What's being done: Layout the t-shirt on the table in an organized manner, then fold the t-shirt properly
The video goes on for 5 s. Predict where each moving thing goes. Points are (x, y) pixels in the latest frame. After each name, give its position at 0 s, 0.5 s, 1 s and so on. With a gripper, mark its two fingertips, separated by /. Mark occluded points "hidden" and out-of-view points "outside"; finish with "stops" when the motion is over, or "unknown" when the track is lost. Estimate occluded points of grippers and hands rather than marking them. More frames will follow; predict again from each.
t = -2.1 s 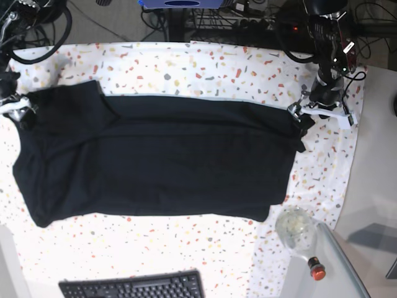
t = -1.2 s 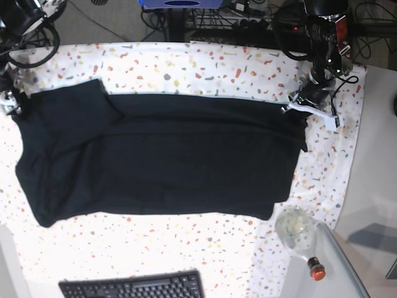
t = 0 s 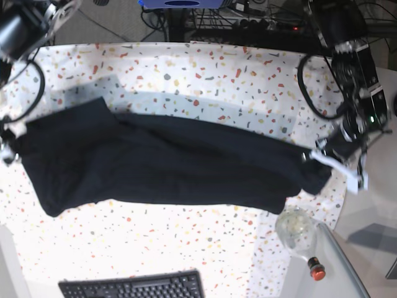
black t-shirt: (163, 161) (158, 241) (136, 276) (142, 218) (151, 161) (157, 148) (157, 145) (148, 145) stops
robot's left gripper: (320, 167)/(318, 168) outside outside (298, 187)/(297, 187) (296, 124)/(294, 124) (307, 102)/(305, 102) (304, 98)/(303, 99) (291, 100)/(289, 101) (290, 100)/(289, 100) (334, 99)/(313, 109) (352, 95)/(351, 95)
robot's right gripper: (12, 156)/(11, 155) outside outside outside (9, 98)/(8, 97) (10, 94)/(10, 94) (10, 93)/(9, 92) (2, 89)/(1, 88) (1, 91)/outside (6, 103)/outside (58, 109)/(42, 107)

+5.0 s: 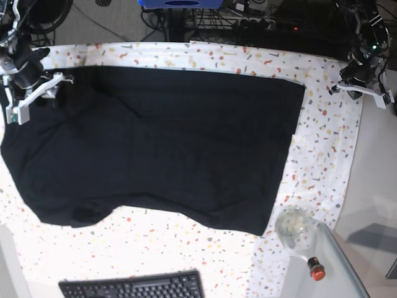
black t-shirt: (145, 145) (145, 145) (145, 145) (145, 145) (147, 144) (151, 142) (156, 139) (163, 137) (167, 136) stops
robot's left gripper: (352, 95)/(351, 95) (285, 105)/(285, 105) (306, 106)/(306, 106) (281, 136)/(281, 136) (289, 119)/(289, 119) (293, 111)/(293, 111) (312, 119)/(312, 119) (328, 115)/(328, 115) (335, 114)/(335, 114) (334, 115)/(334, 115) (332, 108)/(331, 108)
robot's right gripper: (58, 109)/(42, 107) (62, 106)/(62, 106) (68, 111)/(68, 111) (24, 163)/(24, 163) (14, 174)/outside (16, 163)/(1, 155) (18, 157)/(17, 157) (29, 148)/(27, 148) (60, 121)/(47, 114) (41, 161)/(27, 153) (42, 158)/(38, 155)

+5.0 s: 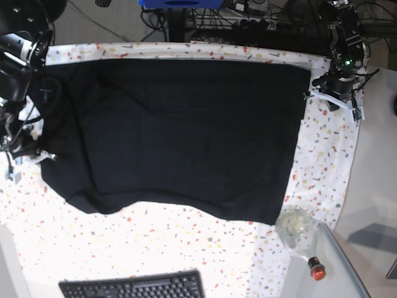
black t-shirt: (169, 135) (166, 135) (161, 135) (161, 134) (160, 130) (160, 125) (159, 124) (159, 124) (159, 128) (157, 132) (157, 135)
robot's left gripper: (332, 108)/(331, 108) (327, 135)/(327, 135) (305, 189)/(280, 196) (277, 182)/(274, 183) (281, 160)/(280, 161) (291, 134)/(283, 136) (323, 159)/(295, 169) (302, 172)/(276, 178) (289, 181)/(288, 181) (287, 207)/(286, 207) (285, 222)/(284, 222)
robot's right gripper: (42, 158)/(38, 155) (29, 176)/(28, 176) (23, 193)/(22, 192) (26, 187)/(25, 187) (27, 184)/(26, 184) (27, 184)/(27, 184) (27, 184)/(27, 184) (27, 183)/(26, 183) (26, 191)/(26, 191) (39, 208)/(39, 208) (31, 211)/(30, 211)

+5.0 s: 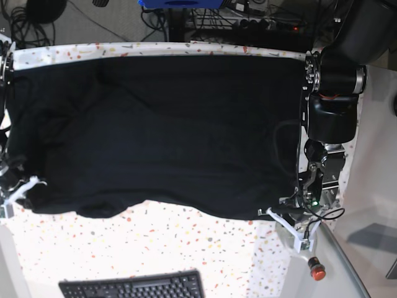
black t-shirt: (157, 135) (157, 132) (153, 120) (153, 109) (153, 105) (153, 102) (154, 99) stops
robot's left gripper: (285, 222)/(284, 222) (284, 201)/(282, 201) (302, 167)/(301, 167) (303, 141)/(302, 140) (301, 122)/(300, 122) (301, 117)/(300, 117) (311, 116)/(296, 114) (350, 129)/(313, 129) (358, 100)/(358, 100) stops
robot's right gripper: (31, 211)/(30, 211) (32, 189)/(32, 189) (13, 175)/(12, 175) (15, 140)/(14, 140) (19, 129)/(19, 129) (14, 131)/(13, 131) (11, 132)/outside (42, 151)/(23, 152) (75, 165)/(57, 163) (80, 158)/(63, 154) (72, 156)/(72, 156)

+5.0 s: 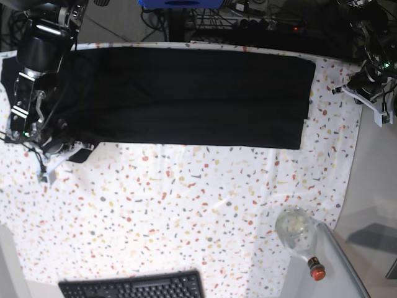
robot's left gripper: (357, 99)/(357, 99) (357, 101)/(357, 101) (358, 100)/(357, 100) (356, 94)/(356, 94) (356, 95)/(356, 95) (354, 98)/(353, 98) (346, 105)/(346, 105) (300, 110)/(300, 110) (284, 102)/(284, 102) (292, 111)/(292, 111) (333, 120)/(333, 120)
robot's right gripper: (72, 156)/(72, 156) (75, 154)/(74, 154) (79, 159)/(62, 155) (77, 144)/(76, 144) (75, 139)/(74, 139) (68, 104)/(68, 104) (80, 87)/(69, 81) (37, 119)/(37, 119) (22, 123)/(22, 123) (27, 137)/(26, 137) (10, 149)/(10, 149)

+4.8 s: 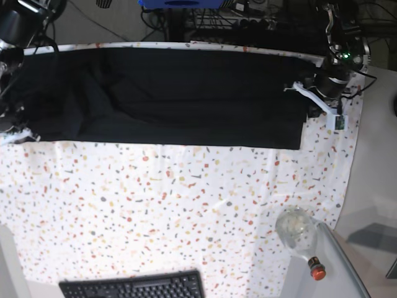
black t-shirt: (157, 97) (157, 97) (157, 97) (173, 98) (171, 100) (163, 101) (155, 102) stops
robot's left gripper: (314, 115)/(314, 115) (339, 113)/(309, 115) (306, 108)/(282, 111) (307, 111)/(305, 112) (316, 113)/(314, 113) (217, 118)/(214, 117) (186, 108)/(184, 106) (187, 108)/(184, 107) (172, 111)/(148, 96) (223, 131)/(223, 131) (206, 92)/(206, 92)
robot's right gripper: (18, 145)/(18, 144) (11, 144)/(11, 144) (12, 139)/(12, 139) (13, 132)/(12, 132) (13, 129)/(13, 129) (13, 130)/(12, 130) (11, 133)/(11, 133) stops

